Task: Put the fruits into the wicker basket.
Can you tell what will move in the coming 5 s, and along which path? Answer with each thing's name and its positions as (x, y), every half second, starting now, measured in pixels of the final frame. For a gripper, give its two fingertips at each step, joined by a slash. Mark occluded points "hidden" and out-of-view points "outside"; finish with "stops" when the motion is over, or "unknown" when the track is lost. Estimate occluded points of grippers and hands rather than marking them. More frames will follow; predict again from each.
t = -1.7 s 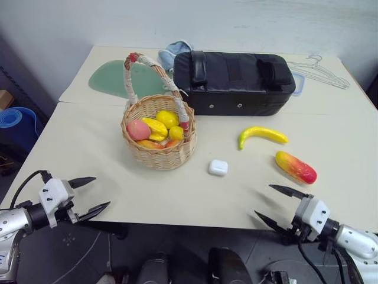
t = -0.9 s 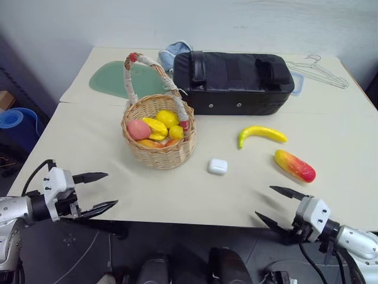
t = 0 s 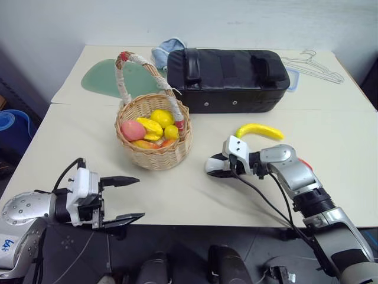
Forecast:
white earbud case: (215, 166) (302, 150) (355, 145) (358, 157) (361, 168) hidden (360, 165) hidden hidden (358, 164) hidden
yellow banana: (260, 133) (260, 133) (260, 132) (259, 130) (259, 129) (254, 130) (248, 132) (247, 132) (247, 132) (242, 125) (227, 111)
red and yellow mango: (294, 164) (294, 164) (294, 163) (293, 162) (292, 160) stops
left gripper: (140, 180)/(145, 214) (150, 173)/(157, 207) (154, 167)/(162, 200) (149, 163)/(159, 193) (145, 158)/(156, 186) (146, 154)/(158, 183) (146, 153)/(158, 182) (144, 156)/(156, 183) (143, 156)/(156, 183) (136, 155)/(150, 181) (122, 153)/(138, 177)
right gripper: (210, 157)/(207, 173) (295, 143)/(289, 154) (338, 131)/(329, 141) (318, 121)/(307, 137) (298, 111)/(285, 134) (254, 117)/(246, 136) (250, 125)/(245, 135) (255, 119)/(251, 125) (255, 124)/(249, 133) (247, 123)/(242, 130) (233, 109)/(228, 116)

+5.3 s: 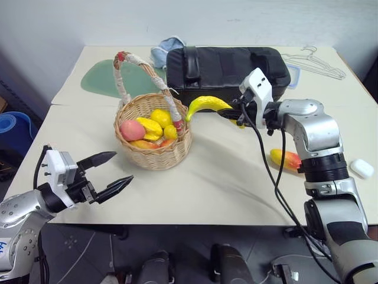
white earbud case: (361, 169) (356, 165) (354, 164) hidden hidden (360, 168) hidden hidden hidden (353, 164) (353, 164)
yellow banana: (214, 106) (176, 100) (155, 97) (162, 106) (166, 114) (164, 115) (164, 115) (159, 115) stops
red and yellow mango: (292, 162) hidden hidden hidden (294, 162) (292, 161) (292, 161) (276, 151) (229, 117) (175, 107) (152, 112)
left gripper: (117, 153)/(133, 176) (112, 135)/(132, 159) (114, 134)/(134, 158) (122, 145)/(139, 171) (131, 156)/(143, 183) (146, 169)/(152, 202) (152, 164)/(159, 197) (140, 157)/(151, 188) (130, 147)/(145, 173) (129, 140)/(146, 164) (126, 139)/(144, 163)
right gripper: (222, 105)/(217, 112) (185, 98)/(181, 106) (186, 100)/(180, 111) (248, 121)/(235, 139) (317, 151)/(298, 173) (361, 182)/(334, 197) (302, 149)/(293, 169) (278, 146)/(273, 159) (230, 114)/(223, 128) (177, 103)/(171, 118) (156, 99)/(148, 120)

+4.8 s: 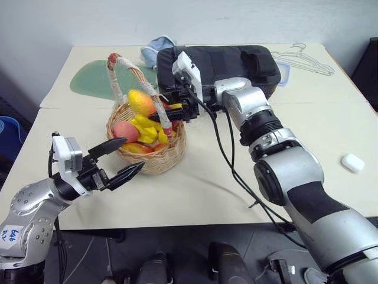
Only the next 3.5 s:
white earbud case: (353, 164) (353, 164) (353, 164) (353, 164) (356, 166) (359, 167) stops
yellow banana: (158, 117) (160, 117) (162, 118) (163, 119) (224, 116) (284, 113) (316, 113) (323, 111)
red and yellow mango: (152, 107) (152, 119) (153, 131) (153, 141) (212, 136) (271, 131) (308, 129) (315, 126)
wicker fruit basket: (147, 133) (148, 133) (150, 133) (151, 133) (211, 128) (271, 123) (306, 122) (312, 119)
left gripper: (128, 138)/(145, 162) (125, 141)/(142, 164) (122, 143)/(139, 165) (120, 143)/(137, 166) (124, 141)/(140, 164) (128, 140)/(143, 161) (131, 139)/(145, 161) (134, 142)/(146, 165)
right gripper: (154, 97)/(148, 117) (158, 103)/(148, 124) (163, 108)/(149, 132) (166, 118)/(151, 138) (227, 117)/(216, 131) (288, 116)/(282, 124) (337, 119)/(328, 127) (364, 121)/(345, 138)

